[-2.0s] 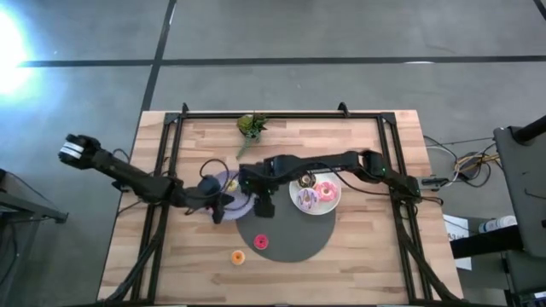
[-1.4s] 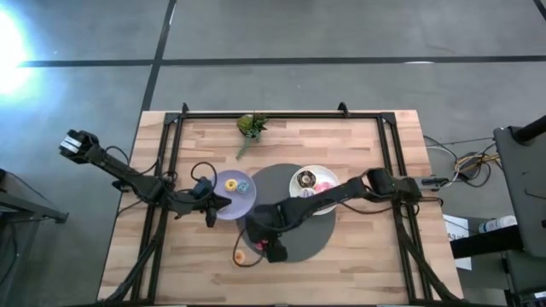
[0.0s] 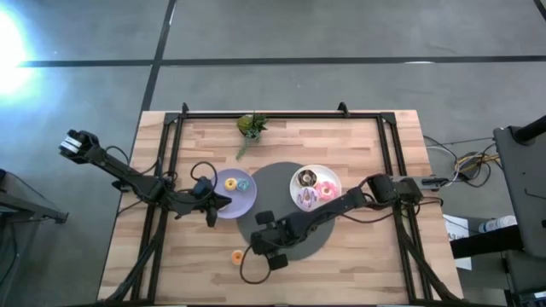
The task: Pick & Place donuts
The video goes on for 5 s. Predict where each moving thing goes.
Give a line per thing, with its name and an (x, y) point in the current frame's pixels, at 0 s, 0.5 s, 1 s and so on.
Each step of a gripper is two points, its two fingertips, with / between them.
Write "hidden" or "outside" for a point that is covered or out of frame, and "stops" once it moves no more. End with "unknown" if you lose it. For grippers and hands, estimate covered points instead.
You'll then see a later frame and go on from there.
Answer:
robot's left gripper: (232, 200)/(232, 200) (230, 197)/(230, 197) (221, 194)/(221, 194) (221, 193)/(221, 193) (222, 209)/(222, 209) (223, 195)/(223, 195) (224, 236)/(224, 236) (235, 258)/(235, 258) (237, 256)/(236, 262) (238, 256)/(238, 262) (241, 262)/(239, 268)
robot's right gripper: (260, 244)/(260, 243) (244, 214)/(244, 214) (244, 198)/(244, 198) (249, 201)/(248, 194) (247, 194)/(247, 186) (249, 197)/(249, 191) (259, 227)/(258, 220) (271, 225)/(271, 215) (291, 243)/(292, 231) (294, 247)/(296, 235) (297, 246)/(299, 235)

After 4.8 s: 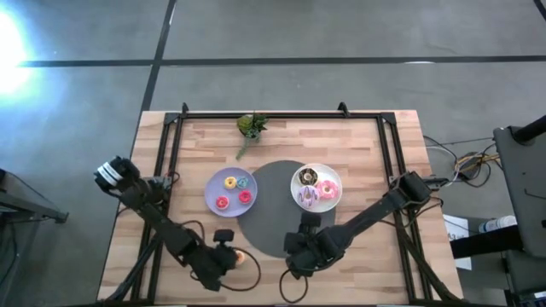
small orange and white donut: (238, 257) (237, 254) (237, 252) (242, 239) (250, 236) (254, 232) (256, 229) (252, 212) (233, 203) hidden hidden
robot's left gripper: (238, 264)/(237, 269) (240, 261)/(239, 268) (239, 256)/(239, 256) (238, 246)/(238, 246) (245, 237)/(245, 237) (253, 233)/(253, 233) (254, 228)/(254, 229) (239, 205)/(240, 210) (218, 188)/(218, 193) (210, 182)/(211, 187) (209, 179)/(210, 184)
robot's right gripper: (296, 247)/(298, 235) (297, 247)/(299, 235) (290, 250)/(292, 239) (266, 246)/(264, 235) (258, 241)/(256, 228) (256, 238)/(255, 226) (256, 233)/(255, 227) (257, 213)/(257, 212) (235, 205)/(235, 205) (231, 206)/(232, 206) (236, 206)/(238, 203)

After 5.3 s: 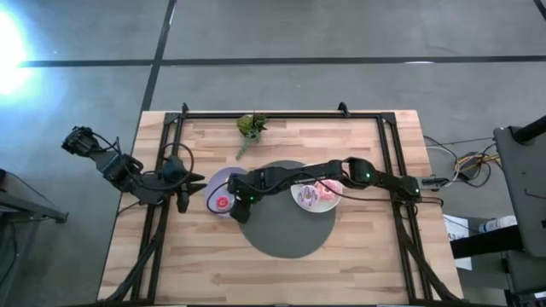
robot's left gripper: (204, 178)/(206, 183) (200, 175)/(202, 180) (204, 182)/(206, 186) (221, 185)/(221, 188) (219, 187)/(218, 190) (219, 179)/(218, 182) (219, 181)/(218, 184) (222, 185)/(222, 188) (220, 189)/(219, 192) (214, 187)/(213, 189) (211, 185)/(210, 188)
robot's right gripper: (236, 204)/(239, 198) (240, 199)/(242, 191) (247, 206)/(248, 198) (278, 201)/(280, 194) (300, 204)/(300, 197) (298, 195)/(298, 189) (297, 186)/(298, 181) (298, 179)/(300, 173) (299, 175)/(301, 170) stops

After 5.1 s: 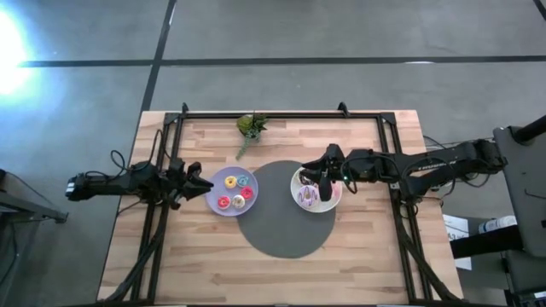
robot's right gripper: (300, 172)/(302, 166) (300, 172)/(302, 167) (300, 172)/(302, 167) (300, 172)/(302, 166) (299, 171)/(301, 164) (299, 170)/(301, 164) (299, 170)/(301, 164) (317, 175)/(317, 168) (338, 179)/(338, 172) (344, 184)/(343, 176) (347, 185)/(346, 178)

